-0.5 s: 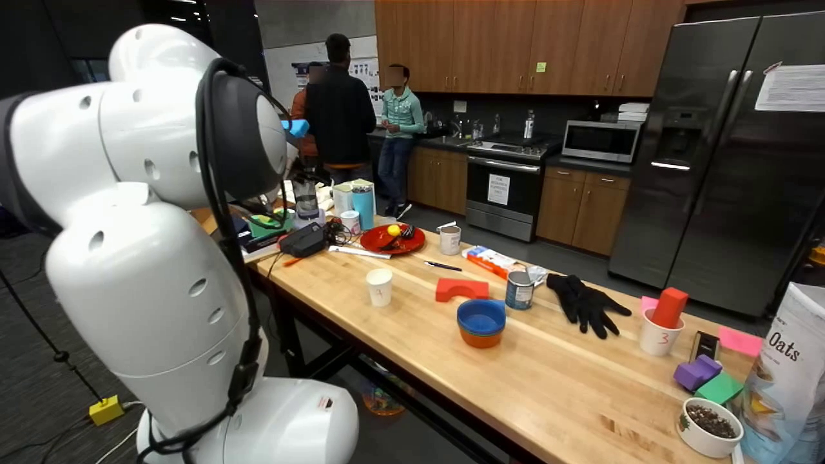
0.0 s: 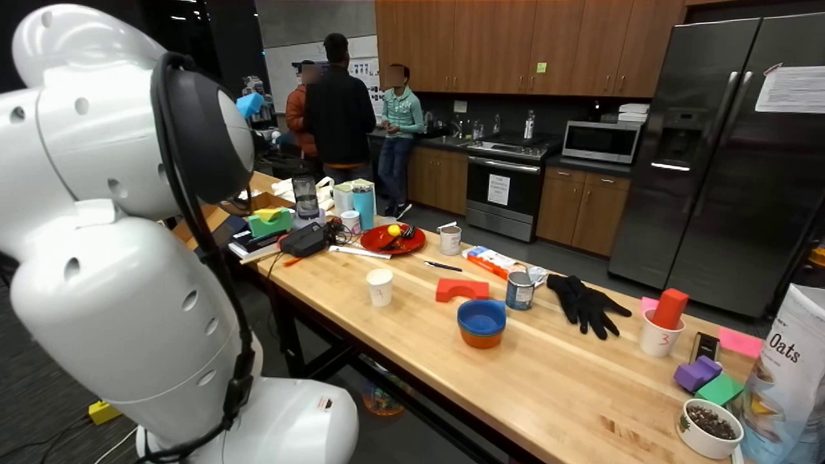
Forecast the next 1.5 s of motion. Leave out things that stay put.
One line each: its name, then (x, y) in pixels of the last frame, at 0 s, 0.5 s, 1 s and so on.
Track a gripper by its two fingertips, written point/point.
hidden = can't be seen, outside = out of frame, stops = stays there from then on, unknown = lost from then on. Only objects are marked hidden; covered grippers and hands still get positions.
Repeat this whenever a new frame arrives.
gripper: (289, 161)/(311, 158) (290, 151)/(306, 149) (293, 148)/(307, 144) (304, 139)/(320, 136)

